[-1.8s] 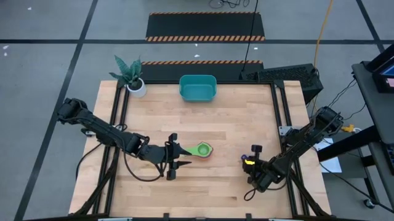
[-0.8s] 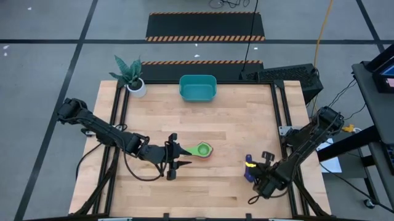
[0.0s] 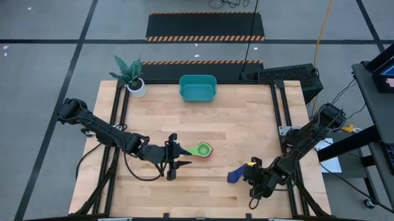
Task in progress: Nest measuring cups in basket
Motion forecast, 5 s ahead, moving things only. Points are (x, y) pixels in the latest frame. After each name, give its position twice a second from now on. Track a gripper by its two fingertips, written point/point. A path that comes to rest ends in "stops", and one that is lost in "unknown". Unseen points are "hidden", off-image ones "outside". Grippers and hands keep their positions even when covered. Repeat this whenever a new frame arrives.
blue measuring cup: (237, 174) (237, 174) (236, 176) (235, 178) (235, 179) (235, 179) (235, 179) (232, 173) (229, 165) (222, 162) (215, 160)
robot's left gripper: (192, 154)/(192, 162) (192, 154)/(192, 162) (192, 154)/(192, 162) (192, 154)/(192, 162) (193, 153)/(193, 161) (193, 151)/(193, 158) (194, 147)/(195, 154) (194, 147)/(195, 154) (196, 147)/(196, 155) (204, 156)/(203, 165) (209, 152)/(208, 161)
robot's right gripper: (244, 180)/(244, 180) (249, 167)/(249, 167) (246, 166)/(246, 166) (244, 179)/(244, 179) (253, 187)/(253, 187) (252, 187)/(249, 182) (248, 180)/(246, 178) (245, 178)/(245, 178) (240, 174)/(240, 174) (237, 161)/(237, 161) (230, 165)/(230, 165)

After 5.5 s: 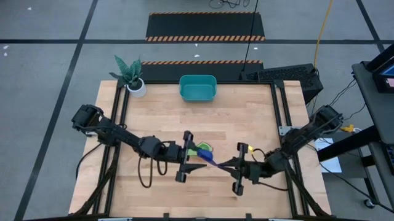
blue measuring cup: (207, 157) (206, 158) (204, 157) (203, 150) (202, 153) (201, 156) (199, 158) (199, 157) (208, 162) (218, 169) (228, 175)
robot's left gripper: (208, 153)/(207, 166) (215, 158)/(213, 169) (214, 162)/(213, 167) (214, 160)/(213, 161) (201, 154)/(201, 154) (198, 160)/(198, 161) (199, 164)/(199, 164) (199, 163)/(199, 163) (201, 151)/(201, 158) (205, 148)/(205, 158) (217, 165)/(215, 177)
robot's right gripper: (218, 166)/(218, 166) (217, 166)/(217, 166) (215, 164)/(215, 164) (218, 155)/(219, 151) (216, 158)/(218, 149) (208, 160)/(209, 151) (204, 158)/(205, 150) (203, 155)/(203, 154) (215, 157)/(215, 157) (228, 162)/(228, 162) (240, 179)/(240, 179)

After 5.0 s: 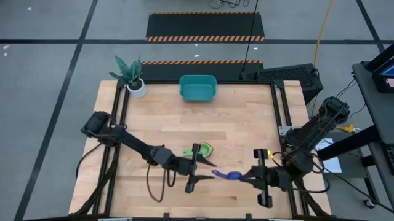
blue measuring cup: (228, 175) (226, 180) (227, 182) (229, 184) (228, 183) (226, 182) (227, 181) (227, 175) (220, 168) (209, 163) (200, 153)
robot's left gripper: (217, 165)/(215, 177) (219, 172)/(217, 184) (216, 176)/(215, 183) (214, 180)/(213, 185) (215, 179)/(213, 186) (215, 178)/(214, 183) (215, 181)/(215, 181) (213, 179)/(213, 179) (201, 171)/(201, 171) (196, 167)/(196, 167) (188, 157)/(188, 158)
robot's right gripper: (240, 179)/(240, 179) (240, 184)/(240, 184) (242, 185)/(242, 185) (243, 187)/(243, 187) (243, 187)/(243, 187) (240, 185)/(240, 185) (240, 185)/(240, 185) (241, 181)/(240, 176) (249, 168)/(250, 160) (252, 167)/(253, 159) (252, 168)/(253, 159)

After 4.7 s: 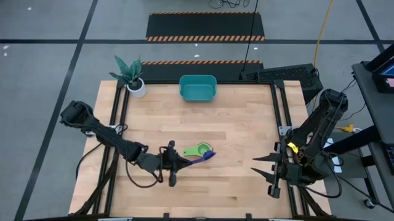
blue measuring cup: (204, 157) (196, 150) (199, 152) (200, 153) (201, 153) (201, 152) (199, 152) stops
robot's left gripper: (193, 163)/(193, 164) (187, 156)/(187, 156) (189, 157)/(189, 158) (193, 159)/(193, 160) (193, 159)/(193, 159) (190, 156)/(190, 157) (190, 155)/(190, 156) (190, 150)/(191, 153) (188, 149)/(189, 157) (186, 148)/(190, 163) (188, 147)/(190, 160)

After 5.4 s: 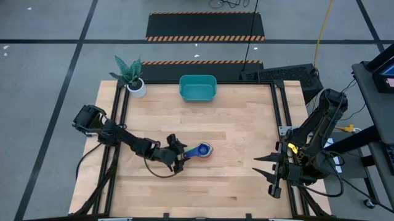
blue measuring cup: (198, 151) (198, 151) (198, 150) (198, 150) (198, 150) (198, 150) (198, 150) (199, 150) (203, 138) (204, 120) (201, 97)
green measuring cup: (199, 150) (199, 150) (199, 150) (199, 150) (199, 150) (199, 150) (199, 150) (200, 150) (204, 139) (204, 120) (202, 97)
orange measuring cup: (201, 152) (201, 152) (201, 152) (201, 152) (201, 152) (201, 152) (201, 152) (201, 152) (205, 141) (206, 123) (204, 101)
robot's left gripper: (188, 147)/(190, 159) (188, 151)/(190, 159) (188, 152)/(190, 157) (188, 151)/(190, 159) (188, 149)/(190, 157) (187, 148)/(190, 158) (188, 149)/(191, 158) (190, 151)/(191, 156) (193, 141)/(194, 147) (195, 122)/(196, 127) (194, 97)/(195, 102)
robot's right gripper: (253, 168)/(254, 159) (253, 168)/(254, 159) (253, 168)/(254, 159) (253, 168)/(254, 159) (253, 168)/(254, 159) (253, 168)/(254, 159) (253, 168)/(254, 159) (253, 168)/(254, 159) (251, 170)/(252, 162) (245, 166)/(247, 159) (237, 152)/(240, 146)

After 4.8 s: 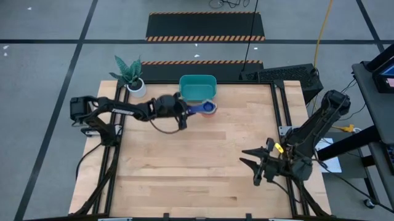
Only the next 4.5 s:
blue measuring cup: (203, 107) (199, 80) (199, 77) (200, 79) (201, 81) (200, 82) stops
green measuring cup: (203, 108) (199, 81) (199, 78) (201, 80) (201, 82) (201, 83) stops
orange measuring cup: (205, 111) (203, 85) (202, 82) (203, 83) (203, 86) (202, 87) stops
robot's left gripper: (195, 109)/(196, 114) (190, 82)/(192, 87) (189, 78)/(191, 83) (191, 82)/(192, 87) (193, 82)/(194, 86) (192, 83)/(193, 87) (193, 82)/(194, 86) (192, 86)/(194, 90) (192, 85)/(193, 90) (190, 81)/(193, 89)
robot's right gripper: (240, 159)/(243, 152) (234, 139)/(237, 134) (237, 128)/(240, 124) (236, 123)/(239, 118) stops

